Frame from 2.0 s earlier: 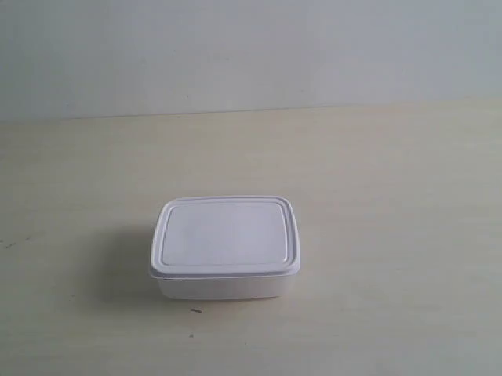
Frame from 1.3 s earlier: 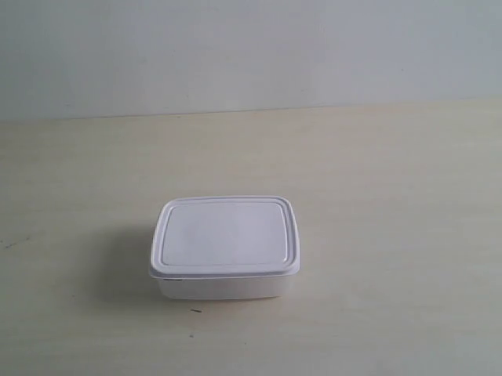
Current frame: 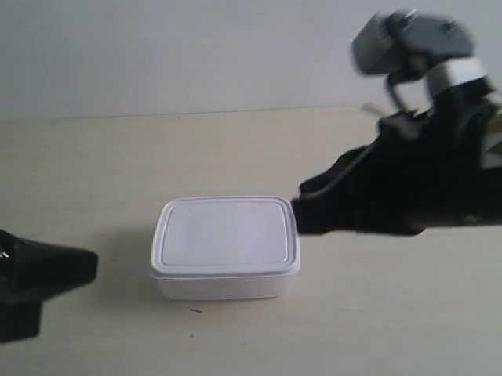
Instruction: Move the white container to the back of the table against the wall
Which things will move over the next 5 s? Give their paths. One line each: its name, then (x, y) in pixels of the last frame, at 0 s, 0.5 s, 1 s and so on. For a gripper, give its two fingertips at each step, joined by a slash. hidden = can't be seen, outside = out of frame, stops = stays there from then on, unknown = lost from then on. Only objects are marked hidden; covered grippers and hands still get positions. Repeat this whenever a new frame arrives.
white lidded container: (225, 248) (225, 248) (225, 247) (226, 246) (230, 236) (230, 215) (228, 188) (231, 165) (236, 147) (241, 129) (241, 119)
robot's left gripper: (95, 264)/(96, 265) (166, 344)/(167, 345) (183, 320)/(184, 321) (177, 295)/(178, 295) (181, 290)/(182, 290) (190, 257)/(192, 257) (191, 231)/(192, 231) (197, 202)/(198, 202) (201, 180)/(202, 180) (202, 155)/(202, 155) (209, 148)/(209, 149)
robot's right gripper: (301, 199)/(301, 199) (280, 322)/(281, 322) (265, 321)/(265, 321) (267, 299)/(268, 298) (270, 281)/(270, 281) (280, 254)/(281, 254) (267, 216)/(267, 216) (257, 187)/(257, 186) (257, 169)/(257, 169) (250, 149)/(250, 149) (256, 144)/(256, 144)

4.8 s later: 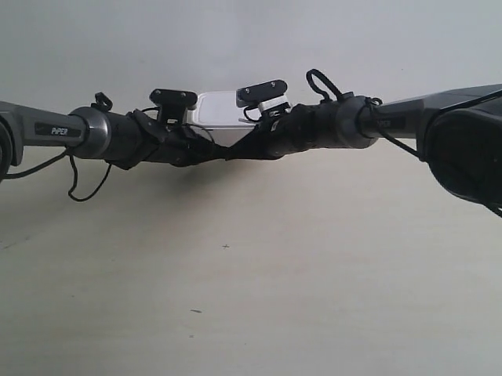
robot's left gripper: (207, 152)/(208, 152) (208, 142)/(209, 143) (215, 153)/(215, 153) (189, 151)/(190, 151) (98, 92)/(100, 92) outside outside outside outside outside outside
robot's right gripper: (253, 147)/(253, 146) (256, 138)/(256, 138) (262, 154)/(262, 154) (275, 136)/(276, 136) (332, 61)/(332, 61) outside outside outside stops

